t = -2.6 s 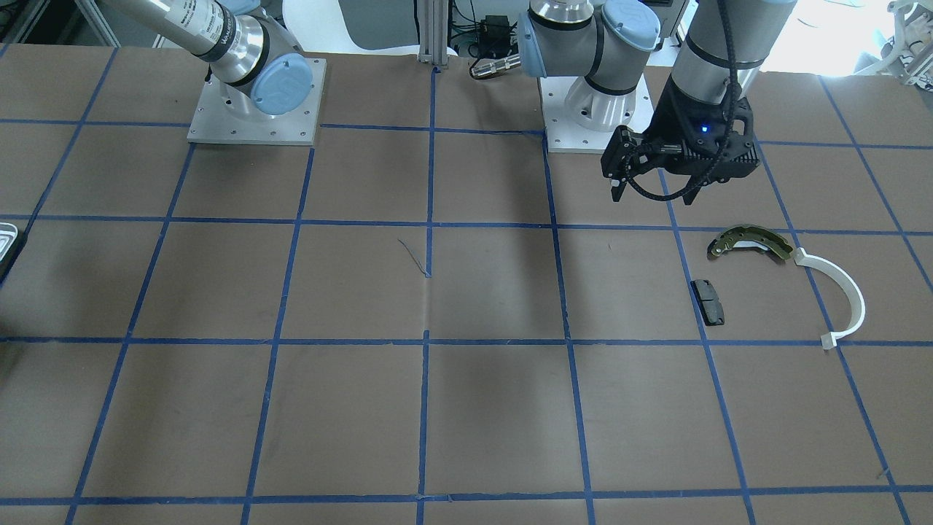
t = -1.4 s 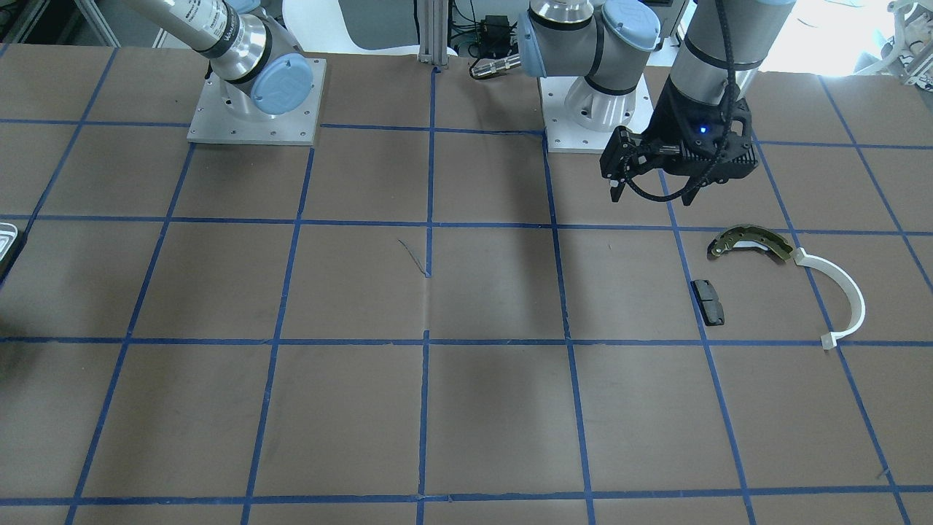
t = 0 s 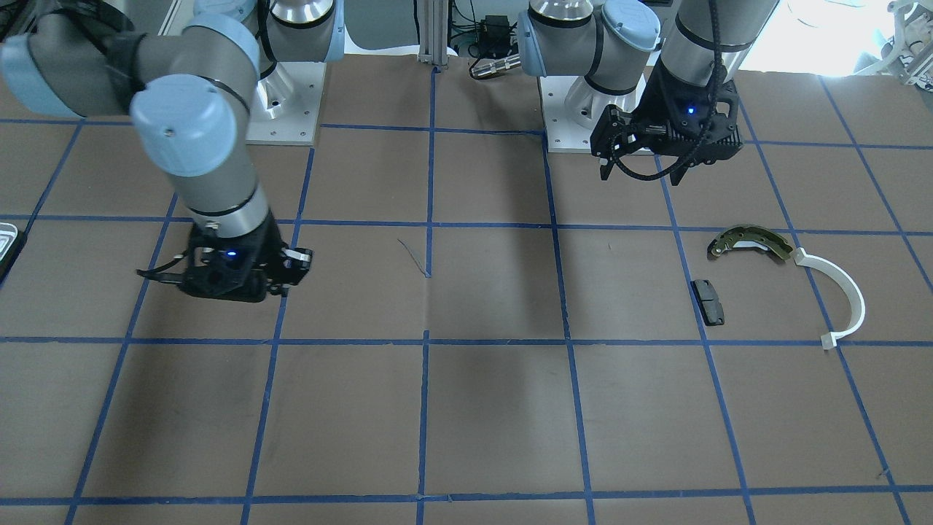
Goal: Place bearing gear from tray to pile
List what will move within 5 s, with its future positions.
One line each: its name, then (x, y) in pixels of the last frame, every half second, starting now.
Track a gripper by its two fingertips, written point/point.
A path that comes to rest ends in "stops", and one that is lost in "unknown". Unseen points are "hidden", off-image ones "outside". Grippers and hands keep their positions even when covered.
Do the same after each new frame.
robot's left gripper: (668, 183)/(604, 178) (669, 190)/(606, 185) (670, 192)/(606, 186) (672, 190)/(609, 185) (644, 213)/(585, 209) (577, 258)/(522, 248) (518, 284)/(467, 271) (491, 298)/(444, 283) (479, 306)/(433, 290) (471, 307)/(434, 294) (459, 304)/(444, 298)
robot's right gripper: (276, 294)/(259, 292) (421, 293)/(407, 294) (458, 286)/(439, 287) (451, 301)/(403, 305) (304, 339)/(240, 342) (70, 338)/outside outside outside outside outside outside

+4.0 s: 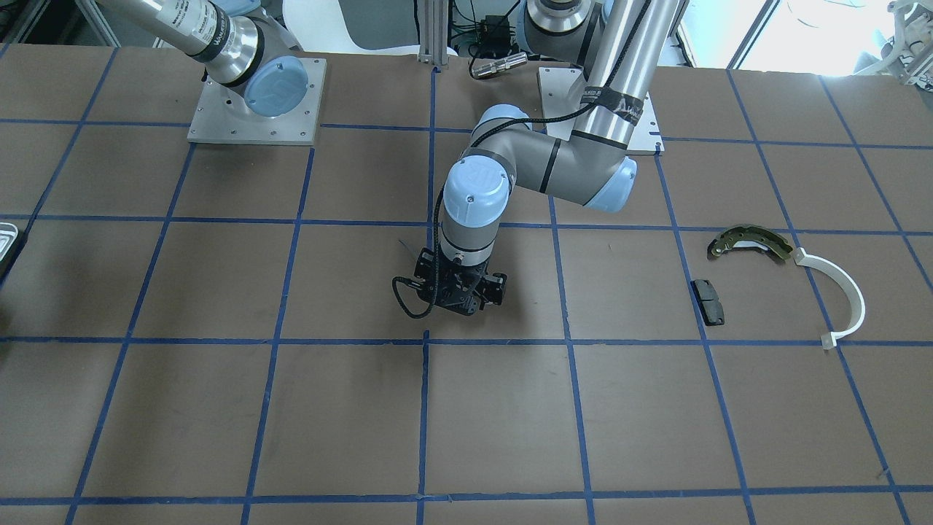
robot's left gripper: (479, 305)/(433, 290) (471, 308)/(434, 294) (459, 304)/(444, 298) (475, 306)/(459, 300) (583, 335)/(565, 331) (719, 338)/(701, 336) (766, 316)/(750, 314) (755, 306)/(740, 304) (752, 301)/(737, 299) (758, 300)/(729, 295) (784, 303)/(738, 295)
robot's right gripper: outside outside outside outside outside outside outside (187, 315)/(171, 316) (354, 282)/(339, 282) (447, 297)/(434, 298) (458, 305)/(426, 305)

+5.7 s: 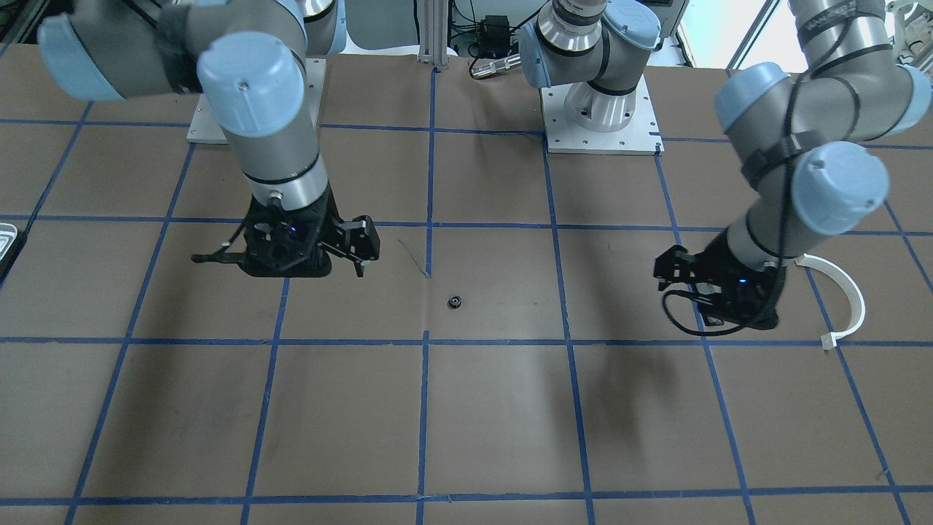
robot's left gripper: (691, 300)/(634, 285) (567, 289)/(512, 276) (513, 292)/(462, 278) (488, 303)/(440, 287) (480, 308)/(436, 293) (470, 307)/(438, 295) (460, 304)/(448, 300) (517, 321)/(504, 318) (641, 337)/(627, 335) (749, 319)/(736, 316) (773, 297)/(762, 295)
robot's right gripper: (349, 260)/(280, 259) (310, 186)/(232, 187) (271, 195)/(191, 195) (257, 219)/(177, 218) (248, 220)/(168, 218) stops

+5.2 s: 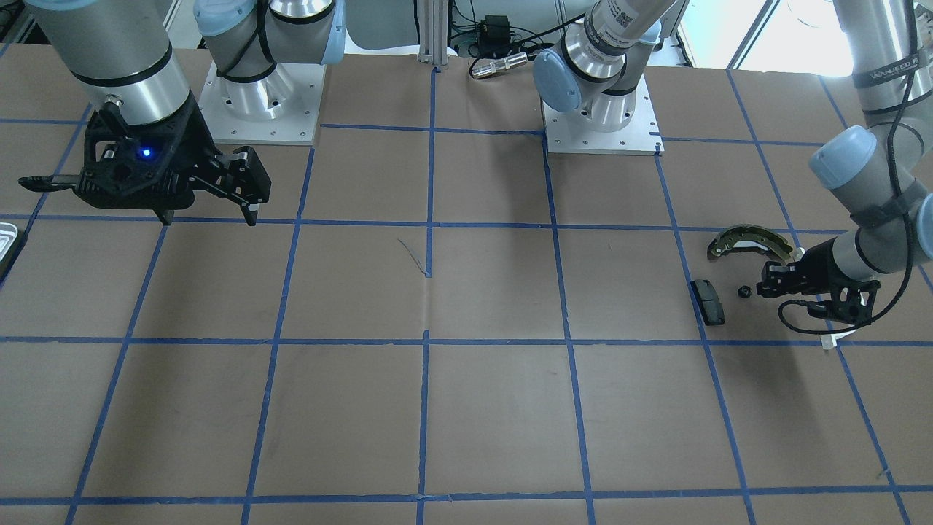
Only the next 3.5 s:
robot's left gripper: (769, 294)/(757, 292) (765, 290)/(753, 288) (766, 289)/(755, 287) (770, 289)/(748, 285) (802, 290)/(756, 281) (795, 271)/(738, 260) (713, 217)/(648, 202) (652, 176)/(586, 160)
robot's right gripper: (248, 221)/(169, 219) (248, 221)/(169, 219) (248, 221)/(169, 219) (248, 221)/(169, 220) (248, 222)/(169, 220) (248, 222)/(169, 220) (264, 203)/(185, 205) (268, 199)/(190, 201)

